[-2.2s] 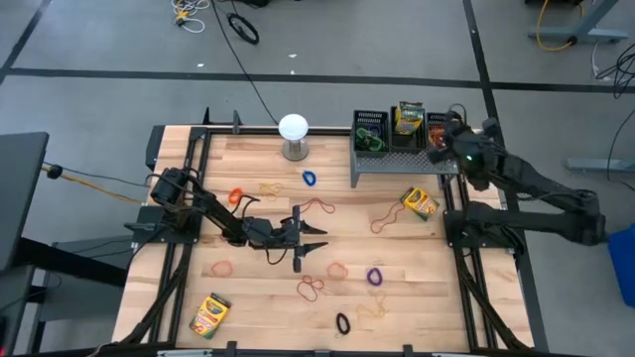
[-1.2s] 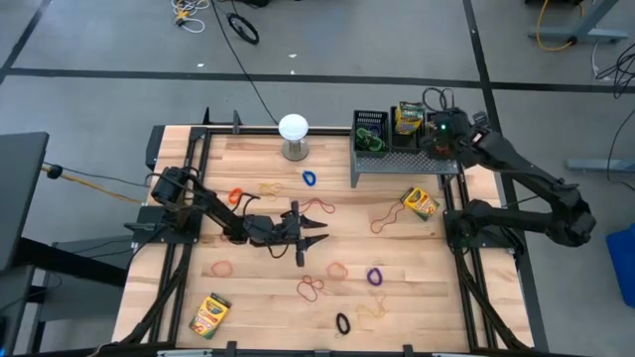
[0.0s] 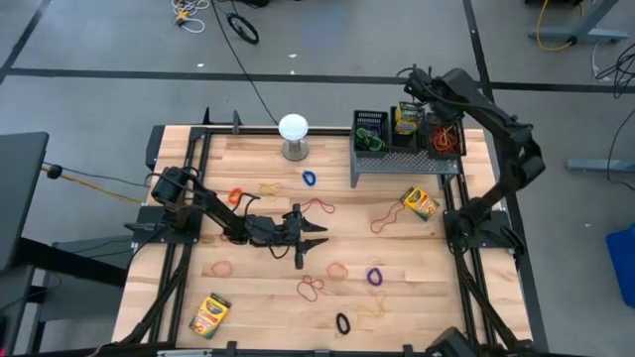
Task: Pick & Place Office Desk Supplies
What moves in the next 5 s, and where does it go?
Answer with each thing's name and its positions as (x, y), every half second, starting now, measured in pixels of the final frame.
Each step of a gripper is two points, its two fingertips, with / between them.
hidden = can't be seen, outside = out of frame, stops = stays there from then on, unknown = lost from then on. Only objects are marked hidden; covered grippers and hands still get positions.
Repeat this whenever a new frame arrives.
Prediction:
purple hair tie: (374, 277) (374, 277) (374, 277) (374, 277) (374, 277) (374, 277) (374, 277) (374, 276) (373, 275) (370, 275) (368, 256)
robot's left gripper: (327, 230)/(328, 239) (327, 230)/(328, 239) (327, 230)/(328, 239) (327, 231)/(328, 240) (325, 236)/(326, 239) (322, 250)/(322, 251) stops
robot's right gripper: (450, 120)/(451, 120) (443, 123)/(453, 118) (434, 131)/(446, 127) (438, 136)/(438, 136) (406, 172)/(406, 172) (384, 229)/(384, 228) (376, 270)/(376, 269) (382, 288)/(380, 279) (379, 283)/(377, 279) (375, 280)/(375, 279) (372, 269)/(372, 268)

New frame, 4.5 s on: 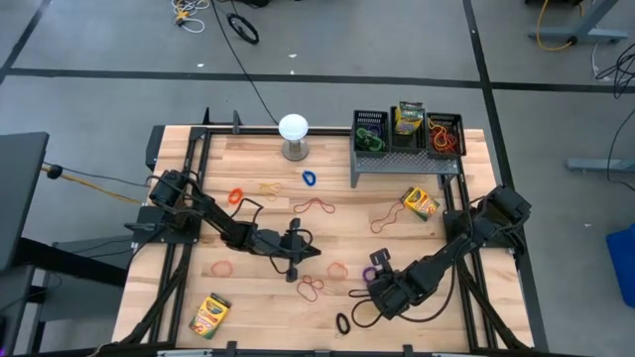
purple hair tie: (370, 275) (368, 256) hidden hidden hidden hidden (374, 133) stops
robot's left gripper: (321, 252)/(321, 254) (321, 252)/(321, 254) (321, 252)/(321, 254) (321, 252)/(321, 254) (321, 252)/(321, 254) (322, 252)/(321, 254) (323, 252)/(323, 253) (325, 247)/(326, 248) (258, 237)/(258, 237) (223, 232)/(228, 238) (222, 236)/(225, 242)
robot's right gripper: (375, 280)/(375, 279) (372, 269)/(372, 268) (363, 192)/(363, 191) (372, 131)/(373, 130) (374, 131)/(375, 129) (374, 141)/(379, 131) (366, 198)/(366, 197) (364, 220)/(364, 219) stops

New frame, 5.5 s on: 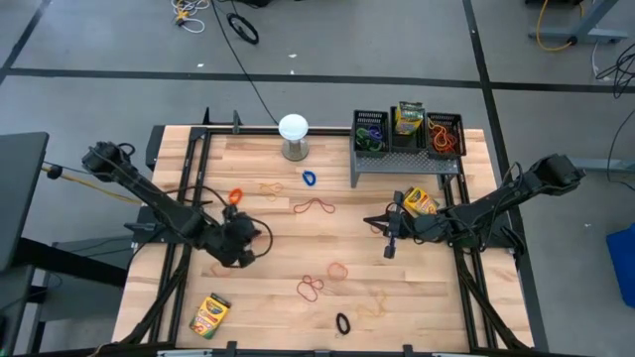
red rubber band: hidden hidden hidden (333, 241) (335, 241) (334, 239) (334, 240) (345, 224) (396, 175) (434, 144) (436, 146)
robot's left gripper: (260, 233)/(260, 233) (301, 234)/(301, 234) (329, 229)/(329, 229) (336, 230)/(336, 230) (336, 228)/(336, 228) (337, 225)/(337, 226) (325, 214)/(325, 225) (292, 203)/(294, 214) stops
robot's right gripper: (364, 220)/(364, 220) (363, 223)/(363, 223) (356, 234)/(357, 230) (342, 240)/(343, 226) (333, 241)/(334, 228) (327, 233)/(328, 230) (328, 232)/(328, 232) (337, 221)/(337, 221) (398, 159)/(398, 159) (443, 116)/(443, 116) (444, 113)/(447, 112)

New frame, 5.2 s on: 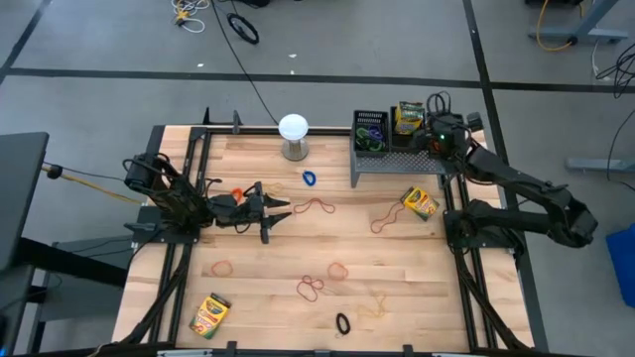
yellow rubber band: (372, 305) (372, 305) (372, 305) (372, 305) (372, 305) (372, 305) (373, 305) (375, 303) (385, 278) hidden hidden
robot's left gripper: (291, 204)/(292, 213) (294, 204)/(295, 213) (308, 221)/(308, 229) (310, 247)/(310, 249) stops
robot's right gripper: (440, 115)/(448, 112) (451, 120)/(460, 117) (405, 179)/(405, 179) (387, 239)/(387, 238) (382, 295)/(380, 287) (385, 317)/(380, 308) (381, 312)/(381, 312) (380, 301)/(380, 301) (386, 248)/(386, 248) (425, 155)/(425, 155) (453, 124)/(453, 124)

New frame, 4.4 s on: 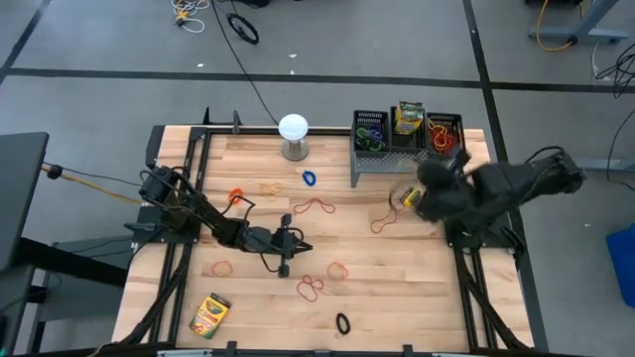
robot's left gripper: (313, 247)/(313, 249) (313, 247)/(313, 249) (313, 247)/(313, 249) (313, 246)/(313, 247) (313, 238)/(313, 239) (313, 238)/(313, 239) (313, 238)/(313, 239) (314, 238)/(314, 239) (302, 234)/(303, 236) (297, 208)/(301, 216) (296, 202)/(299, 212)
robot's right gripper: (418, 170)/(418, 170) (454, 126)/(454, 126) (450, 125)/(451, 125) (445, 130)/(453, 124) (408, 144)/(409, 143) (361, 200)/(361, 200) (361, 242)/(361, 242) (362, 234)/(362, 233) stops

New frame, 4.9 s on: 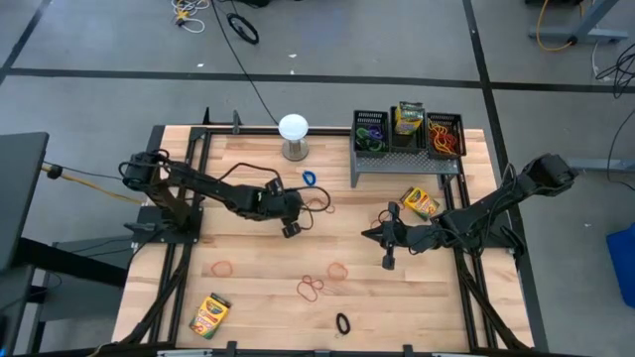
blue hair tie: (309, 178) (309, 178) (309, 178) (309, 178) hidden hidden (317, 217) (321, 222) (326, 232) (326, 232) (335, 219)
robot's left gripper: (296, 202)/(300, 211) (299, 198)/(301, 208) (312, 178)/(316, 187) (310, 178)/(314, 185) (316, 192)/(317, 193) (321, 215)/(321, 215) (317, 220)/(317, 221) (320, 227)/(320, 228) (324, 234)/(324, 235) stops
robot's right gripper: (361, 234)/(361, 233) (361, 234)/(361, 233) (361, 234)/(361, 233) (361, 234)/(361, 233) (361, 234)/(361, 233) (361, 234)/(361, 233) (361, 234)/(361, 233) (358, 239)/(358, 238) (344, 245)/(343, 233) (328, 239)/(328, 228) (330, 229)/(330, 228)

